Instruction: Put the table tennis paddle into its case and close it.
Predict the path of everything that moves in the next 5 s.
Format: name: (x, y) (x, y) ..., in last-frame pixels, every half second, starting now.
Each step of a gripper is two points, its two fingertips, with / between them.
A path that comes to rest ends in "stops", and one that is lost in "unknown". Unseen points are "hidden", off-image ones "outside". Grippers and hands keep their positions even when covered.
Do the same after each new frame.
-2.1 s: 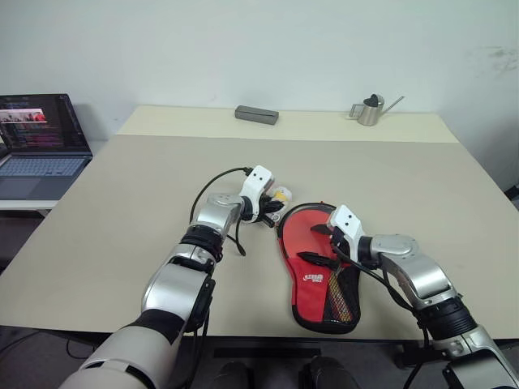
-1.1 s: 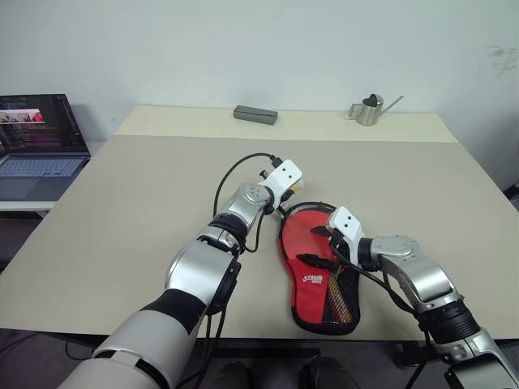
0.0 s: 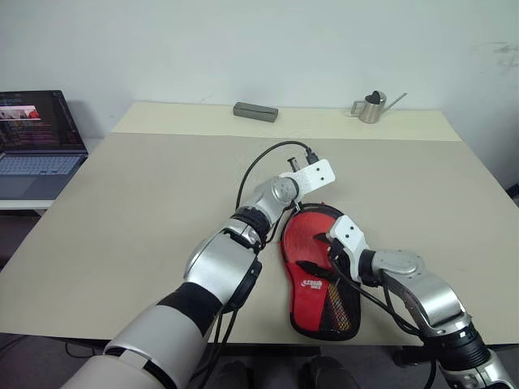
white plush zipper charm: hidden hidden hidden hidden hidden (341, 197) (347, 199) (347, 197) (347, 197) (348, 204) (348, 206)
left gripper: (313, 179)/(315, 182) (330, 176)/(332, 179) (351, 184)/(352, 188) (360, 188)/(362, 199) (378, 175)/(392, 211) (276, 147)/(286, 179) (272, 200)/(274, 235) (302, 213)/(305, 248) (325, 225)/(330, 259) (327, 230)/(334, 261) (326, 231)/(333, 262)
right gripper: (313, 236)/(295, 262) (314, 238)/(296, 264) (314, 239)/(295, 265) (312, 240)/(293, 265) (308, 238)/(290, 263) (308, 238)/(293, 264) (327, 242)/(314, 269) (375, 206)/(360, 233) (392, 198)/(372, 223) (393, 188)/(373, 213) (376, 179)/(355, 195)

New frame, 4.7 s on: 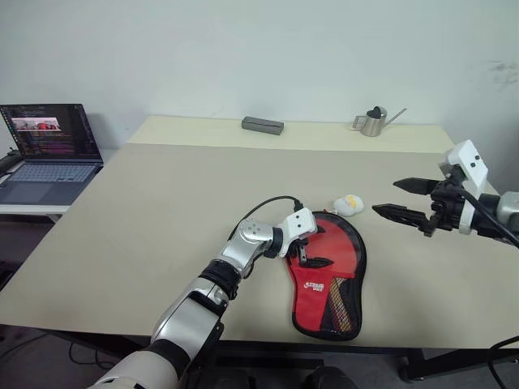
white plush zipper charm: (349, 205) (348, 206) (345, 206) (342, 205) (341, 206) (358, 209) (385, 223) (398, 272) (401, 332) (398, 366) (384, 374)
red and black paddle case: (327, 274) (326, 274) (324, 274) (324, 274) (324, 274) (324, 275) (325, 276) (326, 278) (327, 281) stops
right gripper: (392, 183)/(371, 207) (365, 177)/(344, 188) (343, 193)/(335, 198) (337, 201)/(334, 204) (339, 202)/(336, 204) (358, 206)/(355, 209) (387, 221)/(383, 224) (401, 266)/(395, 275) (405, 321)/(399, 336) (402, 355)/(397, 372) (391, 367)/(386, 380)

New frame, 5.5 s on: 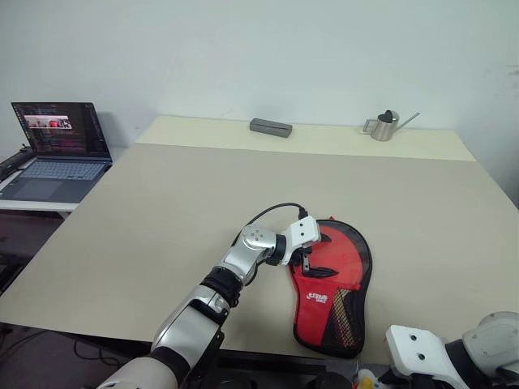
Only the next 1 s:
white plush zipper charm: (371, 383) (350, 384) (349, 382)
right gripper: (379, 378)/(375, 387) (366, 317)/(366, 360) (372, 256)/(373, 292)

